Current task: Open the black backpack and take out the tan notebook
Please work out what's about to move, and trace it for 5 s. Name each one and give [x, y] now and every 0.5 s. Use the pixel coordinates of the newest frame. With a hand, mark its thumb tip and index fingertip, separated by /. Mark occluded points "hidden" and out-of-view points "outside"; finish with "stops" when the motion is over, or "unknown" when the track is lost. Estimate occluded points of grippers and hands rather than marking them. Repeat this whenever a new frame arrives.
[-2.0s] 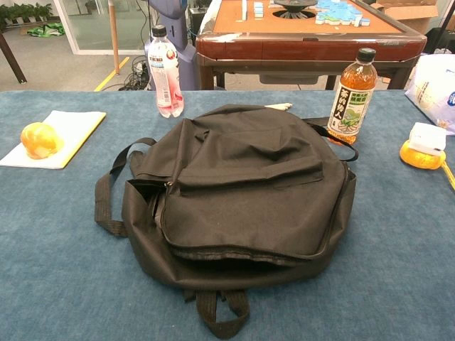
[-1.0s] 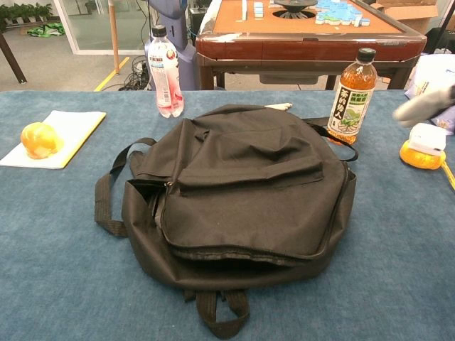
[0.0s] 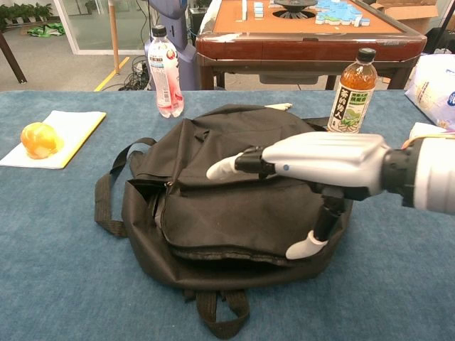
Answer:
black backpack: [235, 200] [235, 200] [235, 200] [234, 199] [232, 192] [228, 185] stops
left robot hand: outside outside outside outside outside [24, 166]/[66, 140] [103, 209]/[137, 185] [136, 225]/[168, 199] [154, 227]/[204, 189] [168, 226]/[222, 188] [176, 222]/[229, 187]
right robot hand: [287, 256]/[208, 175] [262, 246]/[199, 182] [242, 212]/[217, 182] [230, 163]/[219, 132] [225, 124]/[218, 90] [213, 103]/[209, 71] [209, 101]/[205, 70] [210, 101]/[207, 70] [206, 105]/[203, 76] [207, 108]/[204, 79] [208, 109]/[204, 81]

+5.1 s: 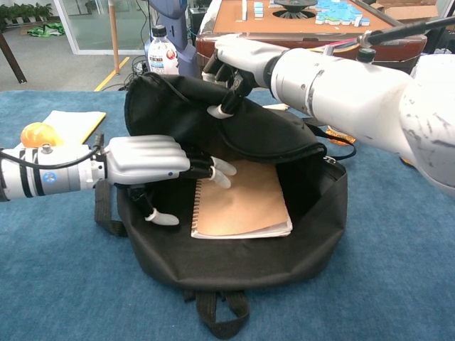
tan spiral notebook: [240, 194] [240, 194] [245, 194] [247, 194] [251, 195] [257, 193] [260, 189] [259, 189] [252, 190] [224, 185] [169, 151]
left robot hand: [178, 222]/[230, 186] [186, 228]/[238, 193] [200, 228]/[250, 187] [201, 230]/[252, 188] [209, 233]/[259, 188] [218, 228]/[261, 188] [226, 216]/[253, 195] [228, 208]/[241, 206] [217, 197]/[230, 198] [176, 159]/[195, 167] [121, 99]/[143, 102]
right robot hand: [208, 109]/[204, 81] [212, 112]/[208, 84] [210, 110]/[205, 82] [213, 111]/[209, 82] [217, 111]/[213, 83] [218, 112]/[214, 84] [217, 112]/[213, 84] [217, 109]/[213, 80] [219, 103]/[216, 73] [224, 105]/[222, 75] [225, 112]/[225, 78]

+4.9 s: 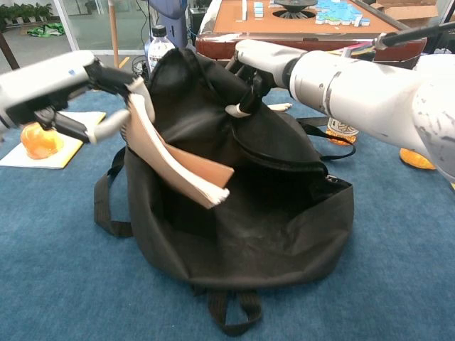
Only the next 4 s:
black backpack: [232, 182] [232, 190] [233, 195] [235, 200] [238, 200] [238, 203] stops
tan spiral notebook: [173, 159] [150, 117] [110, 80] [76, 48] [105, 65] [123, 85] [131, 135] [145, 185] [145, 185]
left robot hand: [129, 114]/[151, 120] [90, 42]/[112, 28] [31, 0]/[57, 0] [14, 0]/[38, 0] [81, 0]/[101, 0] [118, 24]/[131, 24] [134, 82]/[148, 64] [80, 95]/[104, 49] [0, 109]/[9, 64]
right robot hand: [226, 109]/[225, 76] [220, 124]/[221, 85] [227, 129]/[222, 96] [235, 143]/[228, 111] [275, 127]/[242, 65] [363, 83]/[333, 21] [413, 69]/[384, 8] [454, 82]/[415, 10] outside

